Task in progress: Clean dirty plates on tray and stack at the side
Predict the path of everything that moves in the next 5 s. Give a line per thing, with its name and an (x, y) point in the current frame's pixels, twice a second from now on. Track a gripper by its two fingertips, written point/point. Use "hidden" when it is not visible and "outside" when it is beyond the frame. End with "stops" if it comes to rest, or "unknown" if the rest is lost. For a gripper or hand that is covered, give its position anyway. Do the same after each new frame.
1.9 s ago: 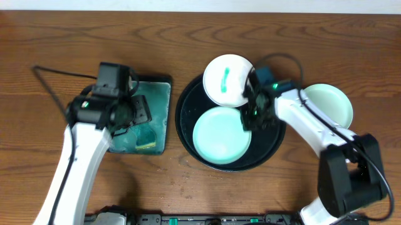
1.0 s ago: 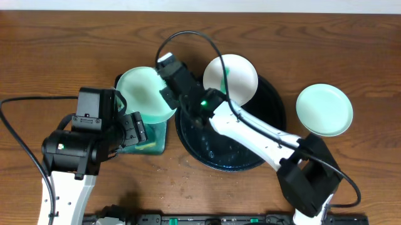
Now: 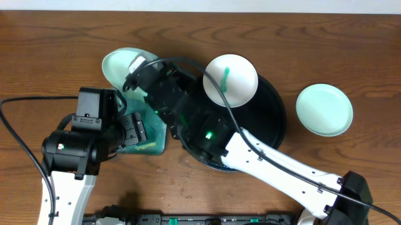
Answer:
mint green plate: (132, 74) (138, 73) (164, 74) (201, 70) (288, 83) (327, 103) (324, 109) stops
white plate: (230, 81) (230, 81) (230, 81) (230, 81) (230, 81) (230, 81) (230, 81) (230, 81) (230, 88) (228, 107) (227, 111)
robot's right gripper: (161, 61)/(161, 61) (162, 60)/(162, 60) (164, 59)/(164, 59) (219, 60)/(219, 60) (340, 83)/(340, 83) (358, 124)/(360, 126) (299, 79)/(311, 84) (252, 79)/(266, 77) (257, 88)/(257, 88) (256, 114)/(256, 114) (255, 126)/(261, 126)

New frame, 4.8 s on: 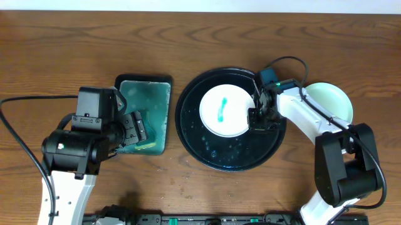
white plate: (227, 111) (227, 111) (227, 111) (227, 111) (226, 111) (222, 125) (220, 129) stops
green and yellow sponge: (145, 136) (145, 136) (144, 135) (135, 128) (135, 122) (148, 120) (181, 123) (217, 126) (199, 128) (212, 122) (232, 129)
robot's left gripper: (113, 132)/(142, 124) (124, 132)/(145, 125) (140, 134)/(142, 134) (131, 131)/(132, 131) (131, 124)/(133, 123) (144, 124)/(146, 124) (180, 120)/(181, 120) (216, 130)/(217, 130) (191, 133)/(192, 132) (213, 126)/(214, 126) (234, 133)/(235, 133)
robot's right gripper: (255, 130)/(258, 131) (256, 112)/(264, 112) (257, 112)/(264, 112) (265, 106)/(277, 108) (250, 114)/(257, 114) (249, 124)/(249, 124) (247, 130)/(247, 130) stops

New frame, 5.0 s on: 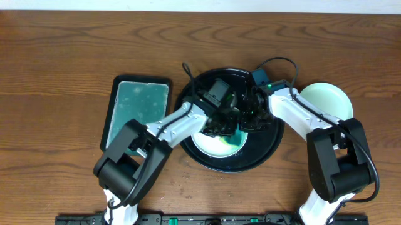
white plate: (219, 129) (218, 129) (218, 129) (217, 129) (218, 129) (219, 129) (219, 129) (219, 128) (202, 120) (174, 105) (145, 91)
green and yellow sponge: (232, 129) (221, 127) (211, 124) (204, 123) (213, 128) (222, 133) (192, 132) (152, 130) (136, 128) stops
robot's left gripper: (234, 133)/(235, 133) (226, 138)/(227, 138) (193, 132)/(194, 132) (206, 122)/(207, 121) (226, 124)/(227, 124) (229, 136)/(231, 136) (164, 123)/(166, 123) (131, 124)/(139, 122) (118, 122)/(141, 116) (113, 122)/(139, 115) (112, 122)/(139, 115)
robot's right gripper: (246, 130)/(246, 130) (246, 131)/(246, 131) (244, 132)/(244, 132) (244, 132)/(244, 132) (245, 131)/(245, 131) (246, 131)/(246, 131) (246, 131)/(246, 131) (243, 130)/(247, 130) (241, 125)/(241, 125) (212, 73)/(212, 73) (166, 75)/(166, 75)

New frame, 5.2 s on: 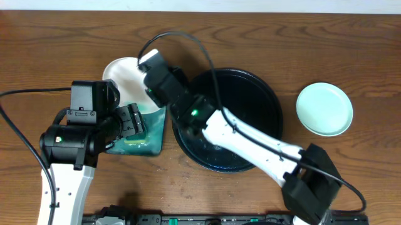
white plate: (133, 86) (129, 66) (130, 59) (131, 59) (132, 59) (132, 59) (160, 69) (266, 75) (316, 93) (317, 101) (311, 98)
robot's right gripper: (161, 71)/(161, 71) (155, 57)/(155, 57) (158, 53)/(158, 53) (159, 53)/(159, 53) (159, 53)/(159, 53) (159, 53)/(159, 53) (191, 56)/(191, 56) (315, 67)/(315, 67) (349, 119)/(351, 121) (314, 83)/(328, 90) (269, 125)/(297, 117)

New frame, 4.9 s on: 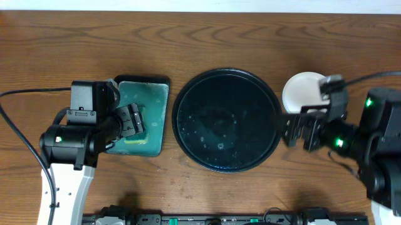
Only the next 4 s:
robot's left gripper: (112, 122)/(139, 115) (112, 122)/(139, 115) (112, 122)/(139, 115) (112, 122)/(139, 115) (112, 122)/(139, 115) (95, 129)/(124, 122) (102, 121)/(131, 121) (108, 124)/(136, 124) (113, 128)/(139, 128)
robot's right gripper: (270, 119)/(298, 112) (276, 115)/(311, 99) (271, 145)/(304, 130) (267, 137)/(298, 125) stops

